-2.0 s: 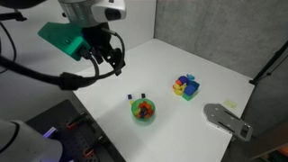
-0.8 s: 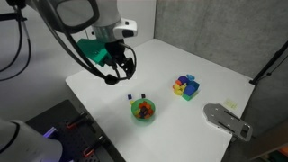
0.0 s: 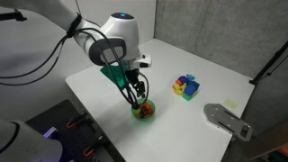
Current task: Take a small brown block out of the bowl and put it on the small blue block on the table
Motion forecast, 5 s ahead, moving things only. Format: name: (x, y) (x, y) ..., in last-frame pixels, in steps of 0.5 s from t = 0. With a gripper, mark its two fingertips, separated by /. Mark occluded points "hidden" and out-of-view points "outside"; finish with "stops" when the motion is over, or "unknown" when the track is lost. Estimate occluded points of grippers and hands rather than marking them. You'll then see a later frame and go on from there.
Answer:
gripper: (138, 96)/(127, 87) (144, 102)/(134, 93) (148, 106)/(138, 98) (150, 108)/(139, 101) (149, 105)/(138, 100) (149, 105)/(138, 100) (152, 109)/(141, 104) (153, 111)/(142, 105) (151, 111)/(140, 104) (150, 112)/(140, 105) (148, 113)/(141, 108)

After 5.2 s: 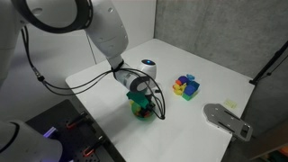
gripper: (147, 113)/(142, 109) (145, 107)/(145, 106) (147, 106)/(142, 102) (147, 110)/(137, 103) (146, 113)/(136, 105) (147, 114)/(138, 106) (147, 116)/(138, 108) (145, 115)/(140, 111) (143, 113)/(142, 112) (144, 113)/(141, 111) (149, 113)/(141, 106)

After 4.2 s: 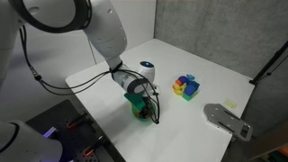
small brown block: (145, 111) (145, 111) (145, 111) (145, 111) (145, 111) (145, 111) (146, 111) (146, 111) (147, 109) (147, 103) (143, 94)
gripper: (143, 113)/(142, 112) (146, 113)/(141, 108) (150, 112)/(141, 104) (150, 109)/(141, 102) (149, 111)/(140, 103) (148, 114)/(139, 106) (149, 115)/(140, 107) (148, 115)/(142, 110) (148, 111)/(146, 109) (149, 104)/(146, 102) (146, 94)/(142, 93)

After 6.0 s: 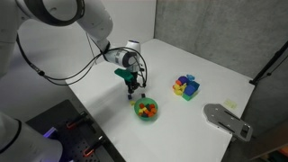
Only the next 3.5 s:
gripper: (132, 93)/(130, 91) (131, 96)/(128, 95) (132, 97)/(128, 95) (136, 95)/(129, 90) (141, 89)/(132, 83) (142, 86)/(133, 80) (144, 81)/(134, 75) (146, 68)/(135, 61)

